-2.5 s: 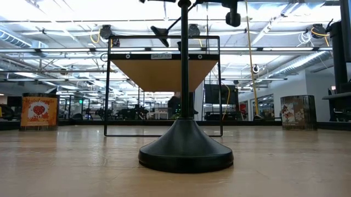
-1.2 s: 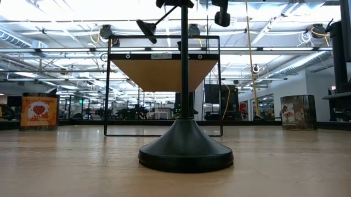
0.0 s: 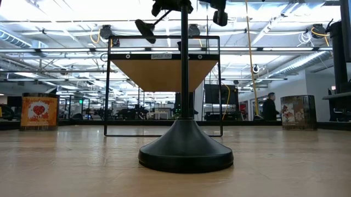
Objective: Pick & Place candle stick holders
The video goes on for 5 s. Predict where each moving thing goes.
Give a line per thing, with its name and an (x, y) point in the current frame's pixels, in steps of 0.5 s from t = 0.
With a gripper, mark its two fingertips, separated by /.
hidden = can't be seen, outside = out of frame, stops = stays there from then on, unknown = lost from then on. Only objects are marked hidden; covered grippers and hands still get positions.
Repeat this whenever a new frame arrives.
short black candlestick holder: (159, 21) (149, 19) (154, 18) (158, 34) (159, 49) (158, 55) stops
robot's left gripper: (190, 12)/(190, 11) (169, 12)/(170, 12) (172, 5)/(173, 4) (172, 21)/(173, 20) (167, 34)/(167, 34) (167, 46)/(167, 46) (168, 51)/(169, 51) (168, 56)/(169, 55) (168, 56)/(169, 55) (167, 57)/(171, 54) (165, 55)/(170, 51)
robot's right gripper: outside outside (211, 5)/(211, 5) (217, 4)/(217, 4) stops

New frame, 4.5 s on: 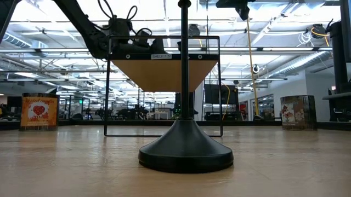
robot's left gripper: (167, 57)/(171, 54) (165, 55)/(170, 51) (164, 52)/(171, 47) (158, 39)/(166, 34) (153, 7)/outside outside outside outside outside outside outside
robot's right gripper: (216, 5)/(216, 5) (216, 5)/(216, 5) (216, 5)/(216, 5) (216, 5)/(216, 5) (217, 6)/(217, 6) (230, 4)/(230, 4) (248, 11)/(248, 11) (260, 8)/(260, 8) (263, 5)/(263, 5) stops

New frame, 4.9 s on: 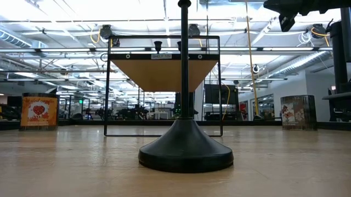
tall black candlestick holder: (186, 90) (186, 90) (190, 90) (213, 90) (230, 90) hidden (192, 14) (164, 31) (163, 44) (162, 53) (162, 53)
robot's left gripper: outside outside (140, 23)/outside (153, 21)/(174, 2) outside outside outside (150, 11)/(151, 10) (153, 24)/(153, 24) (154, 33)/(155, 32) (154, 33)/(154, 33)
robot's right gripper: (263, 6)/(263, 6) (263, 6)/(263, 6) (263, 7)/(263, 7) (263, 7)/(263, 7) (263, 7)/(263, 7) (263, 8)/(263, 8) (263, 8)/(263, 8) (260, 13)/(260, 13) stops

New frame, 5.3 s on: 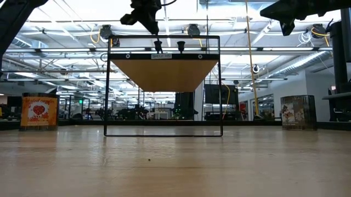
robot's left gripper: (153, 33)/(154, 33) (156, 34)/(158, 32) (159, 33)/(161, 31) (163, 24)/(165, 22) (140, 17)/(142, 16) (148, 45)/(149, 45) (146, 66)/(147, 66) (150, 73)/(150, 73) (150, 74)/(151, 74) (152, 81)/(152, 81) (156, 80)/(156, 80)

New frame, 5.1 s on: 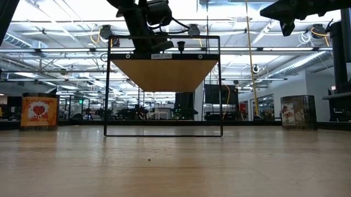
robot's left gripper: (156, 80)/(157, 80) (160, 79)/(161, 79) (155, 54)/(157, 52) (113, 44)/(116, 43) (80, 56)/(83, 56) (63, 74)/(65, 75) (67, 76)/(69, 76) (65, 75)/(68, 76) (64, 74)/(68, 75) (44, 84)/(54, 88) (39, 101)/(49, 105)

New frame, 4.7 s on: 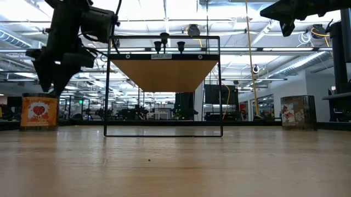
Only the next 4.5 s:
scented candle with orange label: (39, 112) (39, 112) (36, 111) (46, 103) (65, 72) (82, 36) (101, 24) (131, 18) (143, 16) (153, 12)
robot's left gripper: (42, 90)/(53, 94) (37, 104)/(46, 108) (47, 106)/(47, 106) (54, 101)/(54, 101) (65, 68)/(65, 68) (88, 26)/(88, 26) (107, 12)/(107, 12) (135, 2)/(135, 2) outside outside
robot's right gripper: (259, 14)/(259, 14) (259, 14)/(259, 14) (259, 14)/(259, 14) (259, 14)/(259, 14) (259, 13)/(259, 13) (251, 23)/(251, 23) (221, 4)/(221, 4) (192, 1)/(189, 8) (167, 0)/(166, 14) outside/(160, 16)

